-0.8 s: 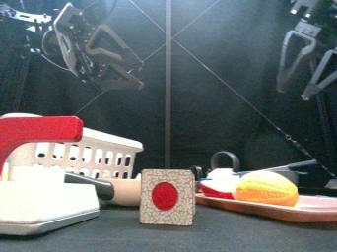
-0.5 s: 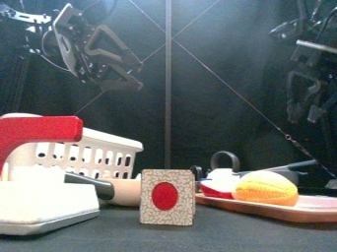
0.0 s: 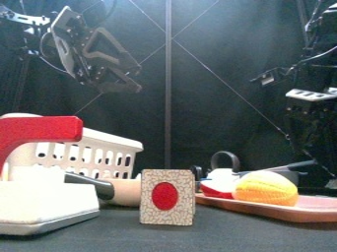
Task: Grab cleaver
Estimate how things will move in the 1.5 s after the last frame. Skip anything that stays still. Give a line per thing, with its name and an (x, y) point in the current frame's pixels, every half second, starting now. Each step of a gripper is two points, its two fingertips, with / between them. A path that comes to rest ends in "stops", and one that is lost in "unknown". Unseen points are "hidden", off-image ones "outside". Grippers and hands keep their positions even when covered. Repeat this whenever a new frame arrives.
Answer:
right gripper: (296, 160)/(309, 157) (300, 172)/(310, 169) (301, 175)/(308, 172) (303, 176)/(309, 173)

